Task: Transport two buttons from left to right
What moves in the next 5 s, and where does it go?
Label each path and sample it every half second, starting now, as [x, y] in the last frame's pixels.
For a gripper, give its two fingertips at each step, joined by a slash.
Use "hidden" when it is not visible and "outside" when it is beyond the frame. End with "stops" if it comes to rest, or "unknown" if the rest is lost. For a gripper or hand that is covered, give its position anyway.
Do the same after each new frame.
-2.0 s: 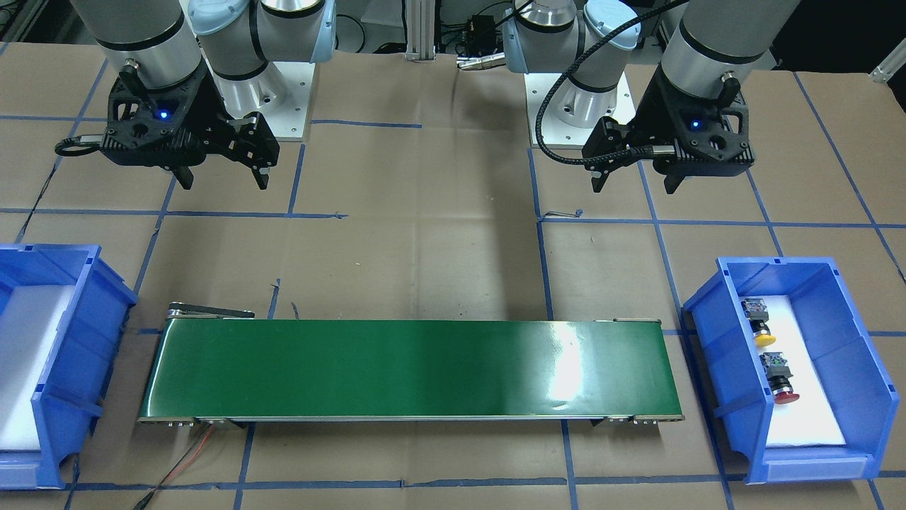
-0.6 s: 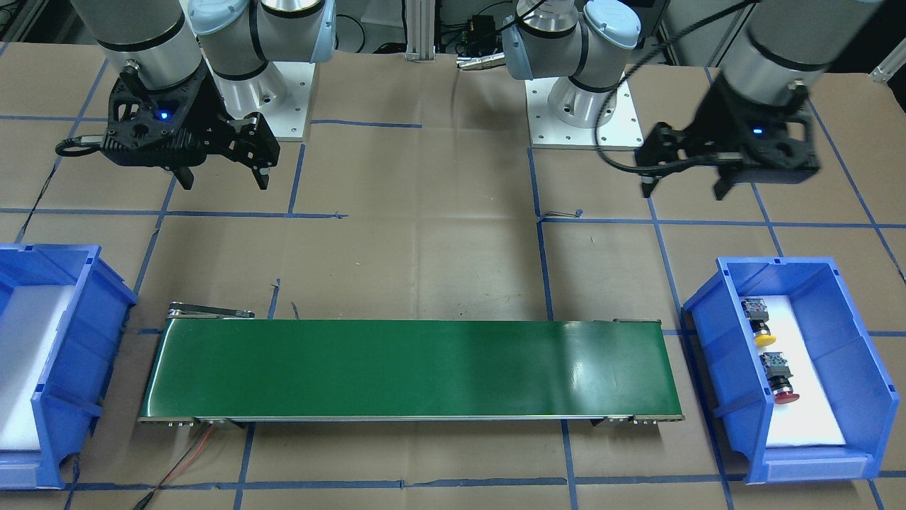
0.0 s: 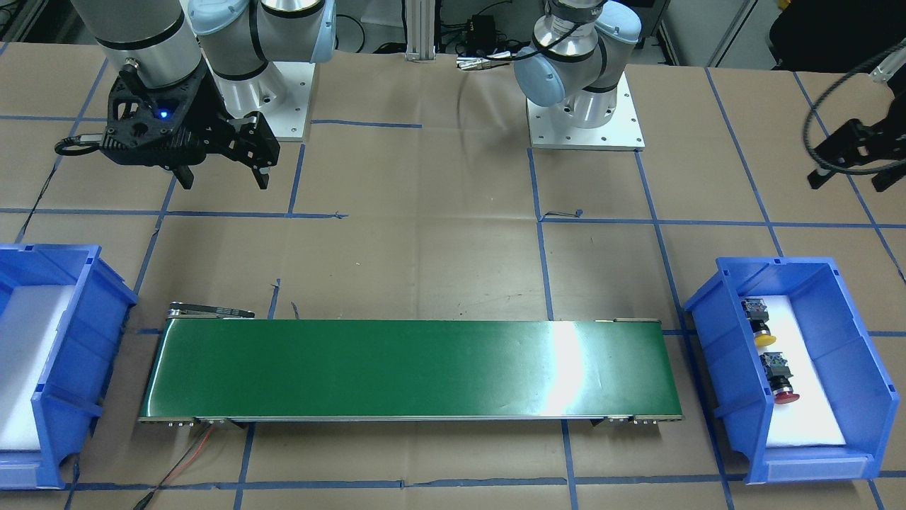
yellow push button: [757, 320] [757, 320] [757, 320] [757, 320] [757, 320] [757, 320] [762, 322] [775, 319] [779, 312] [783, 305] [757, 307]
robot's left gripper: [869, 188]/[810, 186] [876, 213]/[818, 210] [843, 273]/[788, 270] [810, 298]/[760, 297] [789, 313]/[742, 312] [776, 314]/[732, 313] [767, 317]/[739, 316] [780, 315]/[759, 315] [816, 287]/[793, 287] [832, 272]/[808, 272] [745, 299]/[720, 299]

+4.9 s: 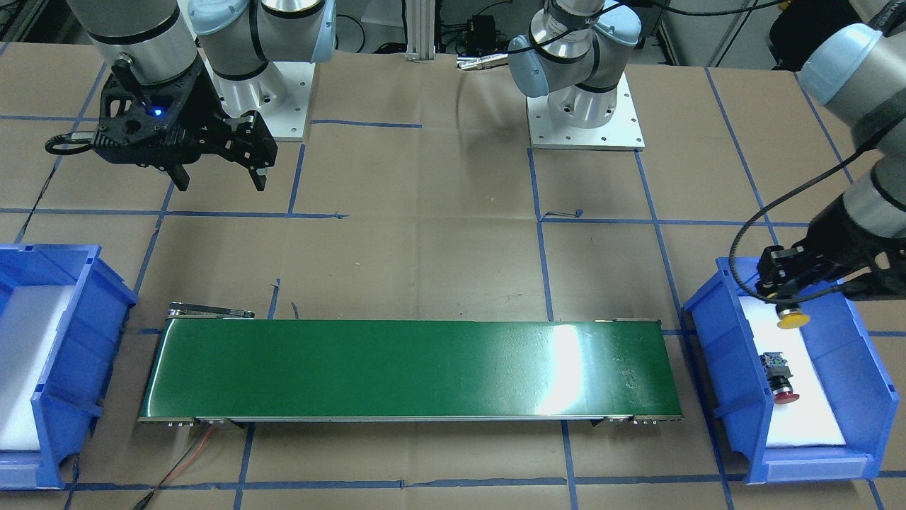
yellow push button: [786, 300] [686, 325] [610, 345] [597, 354] [583, 362] [568, 367] [553, 366] [537, 366] [523, 366] [509, 366] [495, 366]
robot's left gripper: [781, 292]/[756, 292] [667, 305]/[642, 304] [612, 345]/[588, 343] [605, 355]/[581, 354] [625, 350]/[572, 348] [661, 313]/[599, 311] [741, 311]/[679, 310] [837, 308]/[779, 309] [855, 326]/[801, 328] [830, 351]/[778, 353] [814, 370]/[764, 369]

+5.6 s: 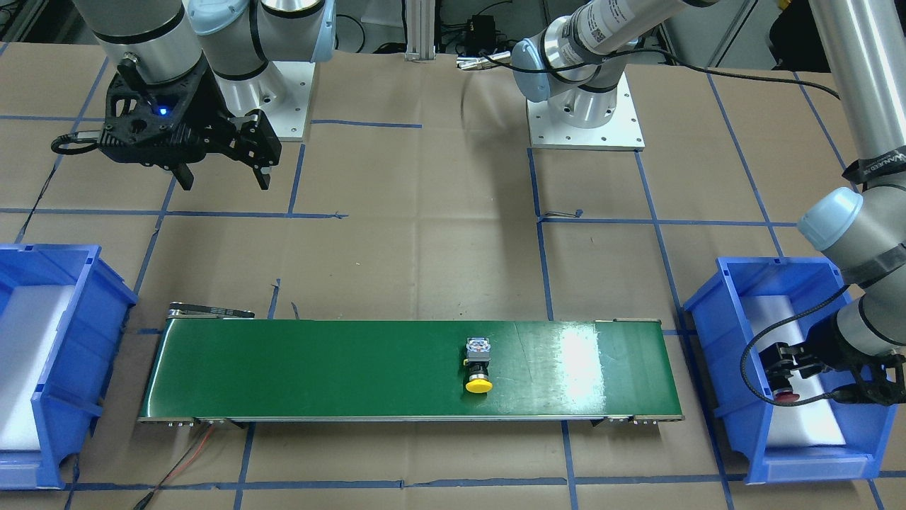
yellow push button: [478, 366] [464, 366] [449, 366] [435, 366] [420, 366] [406, 366] [391, 366] [376, 366] [361, 366] [346, 366] [331, 366]
red push button: [779, 377] [800, 364] [816, 346] [819, 315] [758, 315] [686, 321] [647, 331] [633, 345] [626, 355] [620, 363] [612, 370]
robot's left gripper: [799, 373]/[757, 373] [793, 375]/[771, 375] [829, 341]/[804, 341] [830, 307]/[804, 307] [766, 313]/[738, 311] [684, 316]/[655, 313] [654, 327]/[627, 325] [643, 338]/[617, 337] [637, 356]/[612, 355] [641, 363]/[614, 362] [678, 327]/[619, 326]

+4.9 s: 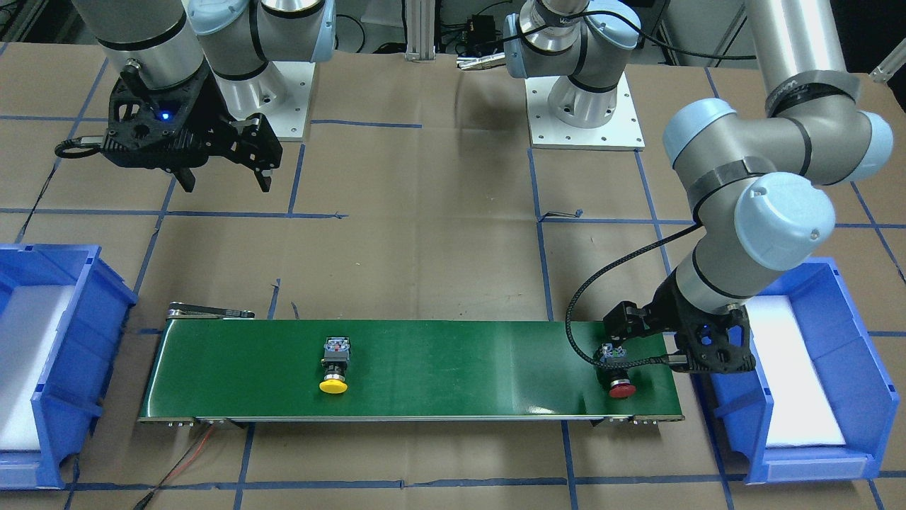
yellow push button: [335, 366] [319, 366] [304, 366] [288, 366] [273, 366] [257, 367] [238, 367] [142, 347] [16, 319] [23, 318] [30, 317]
red push button: [616, 370] [602, 370] [587, 370] [571, 370] [557, 370] [543, 370] [529, 370] [515, 370] [500, 370] [484, 370] [469, 370]
robot's left gripper: [669, 345]/[616, 344] [688, 268]/[625, 267] [656, 197]/[590, 194] [640, 188]/[576, 183] stops
robot's right gripper: [266, 188]/[197, 188] [265, 216]/[196, 216] [262, 290]/[191, 291] [292, 331]/[230, 332] [300, 351]/[242, 352] [292, 360]/[236, 359] [263, 361]/[227, 362] [178, 338]/[145, 338] [37, 312]/outside outside [30, 314]/outside

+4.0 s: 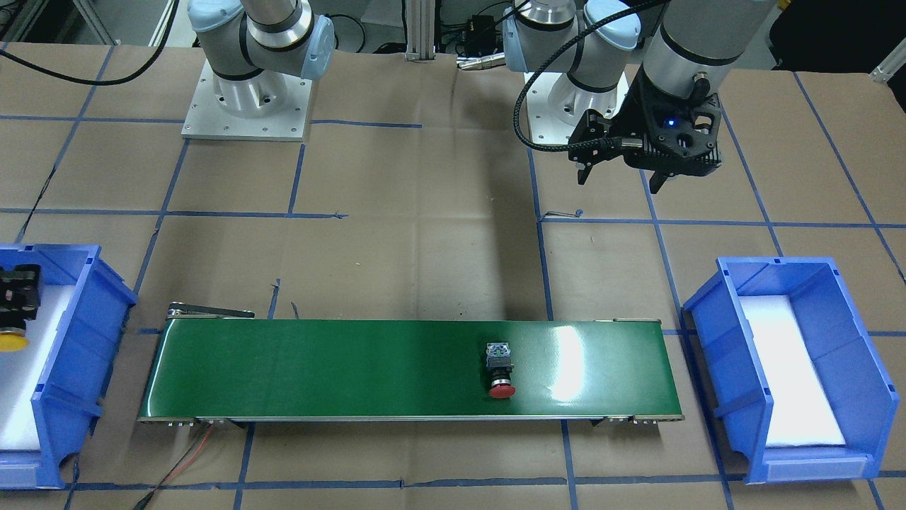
yellow push button: [16, 319] [23, 318] [30, 317] [38, 317] [45, 322] stops
red push button: [500, 370] [484, 370] [469, 370] [454, 370] [439, 370] [423, 370] [407, 370] [391, 370] [375, 370] [358, 370] [343, 370]
robot's right gripper: [37, 312]/outside outside [30, 314]/outside [50, 314]/[22, 316] [59, 315]/[24, 317] [38, 311]/outside outside [121, 306]/[47, 302] [226, 282]/[155, 276] [255, 277]/[189, 270] [264, 293]/[200, 286]

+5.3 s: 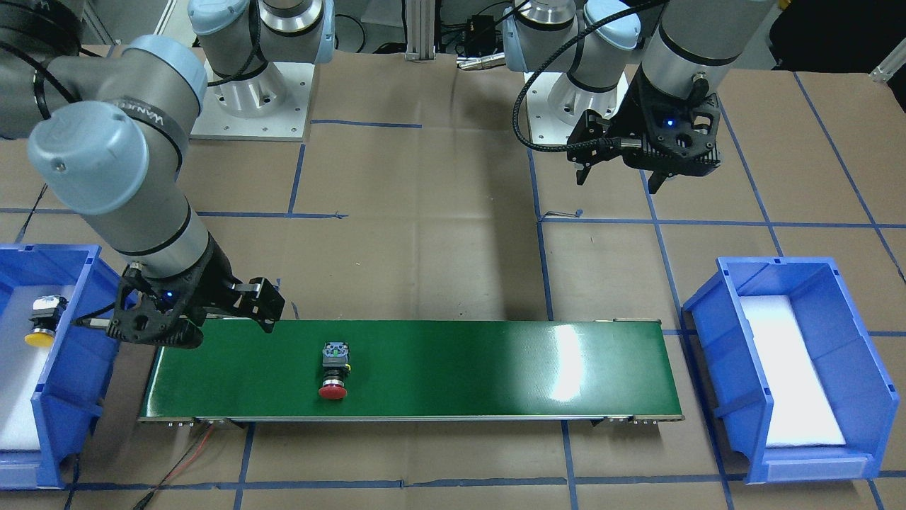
red push button: [334, 370] [319, 370] [304, 371] [278, 369] [235, 365] hidden hidden hidden hidden [11, 387] [18, 392]
robot's left gripper: [646, 190]/[581, 182] [646, 190]/[581, 182] [646, 190]/[581, 182] [646, 190]/[581, 182] [646, 190]/[581, 182] [646, 190]/[581, 182] [646, 190]/[581, 182] [646, 190]/[581, 182] [653, 192]/[589, 185] [663, 193]/[599, 187] [661, 192]/[596, 187]
robot's right gripper: [270, 323]/[208, 317] [305, 353]/[245, 350] [321, 363]/[263, 362] [317, 361]/[274, 360] [276, 355]/[250, 354] [144, 321]/[111, 319] outside outside [14, 364]/outside [34, 374]/[7, 377] [41, 376]/[7, 381]

